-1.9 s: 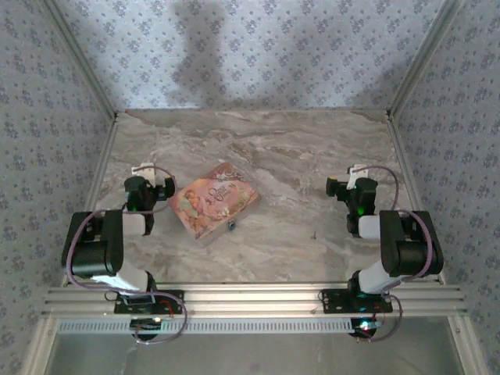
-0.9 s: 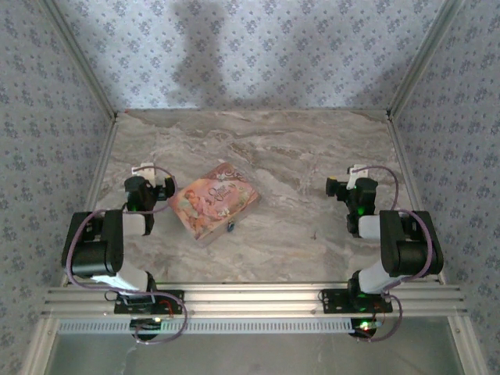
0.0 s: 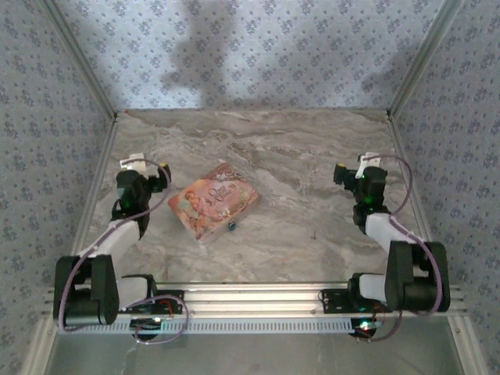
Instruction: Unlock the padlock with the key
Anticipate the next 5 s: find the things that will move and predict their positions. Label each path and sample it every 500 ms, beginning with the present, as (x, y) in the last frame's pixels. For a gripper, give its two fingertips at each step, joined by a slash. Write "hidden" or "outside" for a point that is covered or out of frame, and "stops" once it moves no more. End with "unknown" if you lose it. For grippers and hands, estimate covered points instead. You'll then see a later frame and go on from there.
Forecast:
robot's left gripper: (134, 169)/(161, 165) (164, 168)/(189, 161) (205, 187)/(228, 183) (210, 186)/(234, 183) stops
robot's right gripper: (342, 165)/(370, 169) (331, 171)/(355, 178) (307, 224)/(324, 226) (307, 233)/(320, 235) (308, 234)/(319, 235) (312, 237)/(320, 238) (315, 237)/(319, 238) (316, 238)/(317, 238) (322, 227)/(325, 228) (329, 220)/(334, 222) (328, 223)/(333, 224)

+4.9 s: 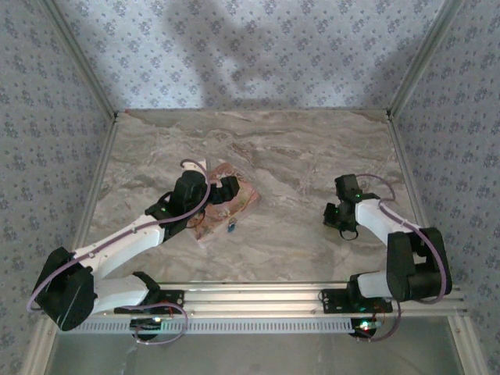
small metal key: hidden hidden hidden (298, 201) (291, 198) (291, 197) (286, 197) (281, 196) (277, 196) stops
robot's left gripper: (211, 184)/(234, 180) (210, 184)/(234, 180) (223, 181)/(244, 178) (267, 181)/(282, 182) (280, 189)/(292, 190) (286, 190)/(292, 191) (287, 190)/(288, 190) (270, 181)/(270, 181) (274, 189)/(274, 189) stops
robot's right gripper: (328, 222)/(333, 224) (330, 223)/(331, 223) (320, 213)/(320, 213) (302, 202)/(302, 202) (294, 200)/(294, 201) (292, 197)/(292, 198) (290, 197)/(291, 198) (294, 188)/(300, 191) (281, 201)/(285, 197) (274, 206)/(277, 202) (272, 203)/(274, 199)

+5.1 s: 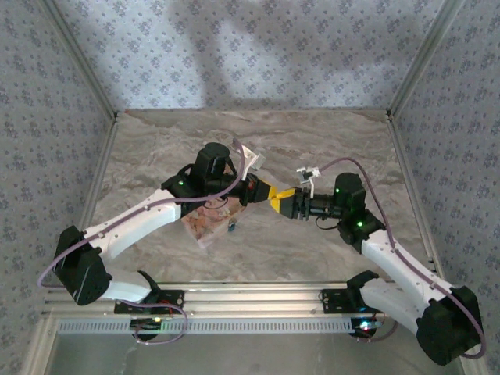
pink illustrated box: (214, 204) (214, 204) (214, 204) (214, 204) (214, 204) (214, 204) (214, 204) (216, 204) (228, 201) (247, 197) (256, 197)
small blue padlock: (232, 225) (232, 225) (232, 225) (232, 225) (232, 225) (232, 225) (232, 225) (233, 223) (240, 220) (252, 220) (256, 222)
small metal key: (275, 197) (275, 197) (274, 197) (275, 199) (276, 201) (288, 203) (292, 203) (294, 204) (303, 205) (310, 206) (309, 207)
robot's left gripper: (275, 191)/(275, 191) (275, 191)/(275, 191) (275, 191)/(275, 191) (272, 188)/(277, 193) (235, 165)/(259, 169) (199, 178)/(227, 169) (213, 181)/(240, 176) (224, 174)/(250, 169) (235, 171)/(260, 167) (266, 171)/(289, 172) (277, 177)/(297, 180)
robot's right gripper: (271, 202)/(273, 199) (270, 203)/(272, 200) (273, 201)/(273, 200) (274, 201)/(274, 201) (279, 205)/(279, 204) (291, 207)/(291, 207) (295, 207)/(296, 207) (296, 208)/(296, 208) (306, 209)/(307, 209) (311, 212)/(312, 212) (311, 213)/(312, 213)

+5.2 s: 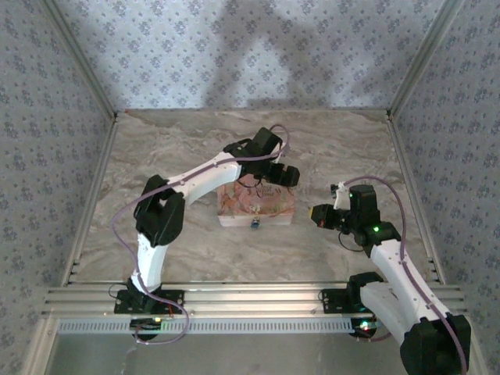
pink illustrated box: (256, 197) (256, 197) (255, 193) (250, 179) stops
small blue padlock: (255, 223) (257, 223) (255, 220) (240, 202) (240, 202) (240, 202) (240, 202) (240, 202) (240, 202) (240, 202) hidden
small metal key: (308, 207) (305, 207) (303, 209) (302, 209) (284, 195) (267, 181) (258, 176) stops
robot's left gripper: (273, 176)/(294, 180) (232, 192)/(255, 191) (230, 192)/(253, 189) (225, 170)/(248, 168) (213, 167)/(238, 168) (214, 208)/(235, 212) (226, 206)/(246, 212) (229, 204)/(248, 211) (229, 203)/(245, 208) (235, 203)/(246, 207) (237, 204)/(246, 206)
robot's right gripper: (310, 212)/(310, 212) (307, 212)/(307, 212) (304, 213)/(305, 213) (303, 214)/(303, 214) (295, 204)/(296, 204) (266, 182)/(266, 182) (260, 182)/(260, 182) stops

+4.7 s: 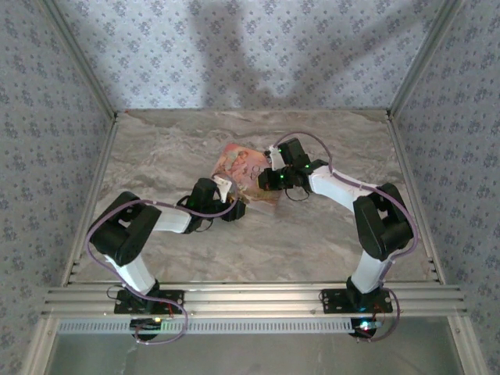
small blue padlock: (240, 202) hidden hidden hidden hidden hidden hidden hidden hidden (252, 200) (252, 200)
small metal key: (257, 178) (257, 179) (256, 179) (256, 179) (255, 179) hidden hidden hidden hidden (258, 211) (257, 209)
robot's left gripper: (236, 203)/(245, 206) (239, 204)/(247, 206) (241, 204)/(248, 206) (242, 203)/(249, 205) (243, 204)/(248, 205) (244, 205)/(249, 206) stops
robot's right gripper: (259, 184)/(259, 184) (258, 184)/(258, 184) (258, 184)/(258, 184) (257, 184)/(258, 184) (257, 185)/(258, 185) (262, 184)/(263, 184) (271, 195)/(271, 195) (269, 216)/(270, 216) (261, 217)/(262, 217) (259, 217)/(259, 217) (258, 214)/(258, 214)

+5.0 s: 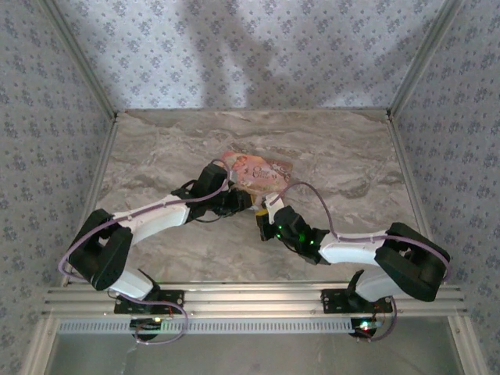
small metal key: (257, 209) (257, 206) (259, 206) (259, 206) (259, 205) (259, 205) (259, 205) (259, 205) (259, 202) (257, 199) (255, 196)
robot's right gripper: (258, 214)/(258, 214) (258, 212)/(258, 212) (261, 212)/(261, 211) (260, 212)/(261, 212) (260, 211)/(261, 210) (260, 211)/(260, 211) (260, 211)/(260, 210) (260, 210)/(260, 210) (260, 207)/(261, 207) (257, 206)/(258, 205) (254, 202)/(255, 201)

